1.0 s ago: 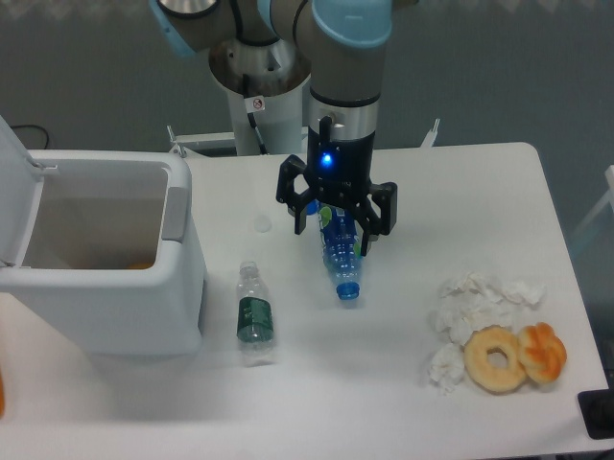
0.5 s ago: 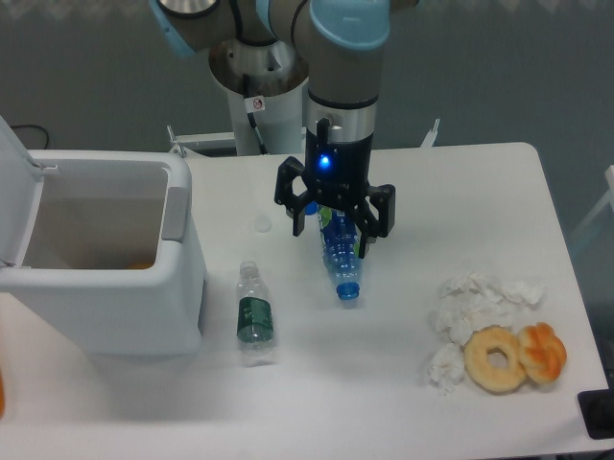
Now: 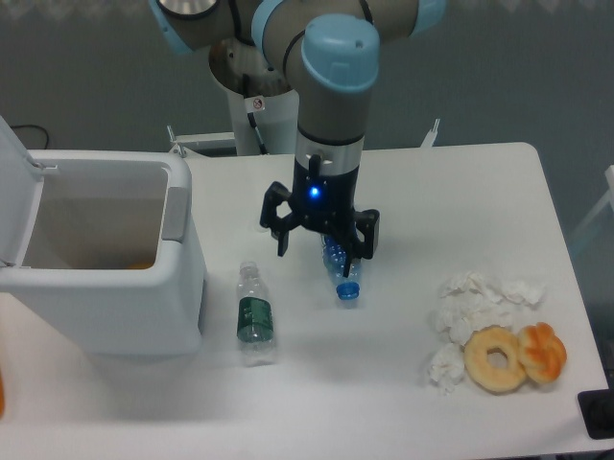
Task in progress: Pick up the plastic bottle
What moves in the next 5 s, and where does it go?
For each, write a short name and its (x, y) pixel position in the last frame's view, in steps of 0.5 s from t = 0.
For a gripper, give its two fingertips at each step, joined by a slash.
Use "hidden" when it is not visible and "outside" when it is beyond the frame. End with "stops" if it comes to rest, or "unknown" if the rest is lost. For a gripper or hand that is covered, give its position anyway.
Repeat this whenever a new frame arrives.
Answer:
gripper: (342, 274)/(283, 256) (319, 309)/(258, 296) (298, 331)/(241, 321) (299, 341)/(243, 331) (294, 344)/(240, 334) (292, 346)/(239, 335) (286, 345)/(234, 334) (284, 346)/(233, 335) (285, 349)/(235, 338) (281, 348)/(237, 339) (277, 347)/(241, 339)

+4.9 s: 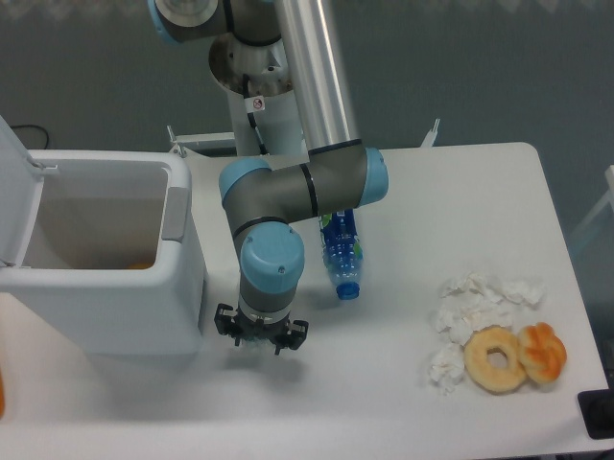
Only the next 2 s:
clear plastic bottle with green label: (254, 310) (252, 310) (272, 314) (297, 306) (318, 296)
gripper: (277, 348)/(241, 340) (274, 347)/(244, 341) (295, 353)/(263, 345) (318, 348)/(285, 338) (334, 337)/(303, 320)

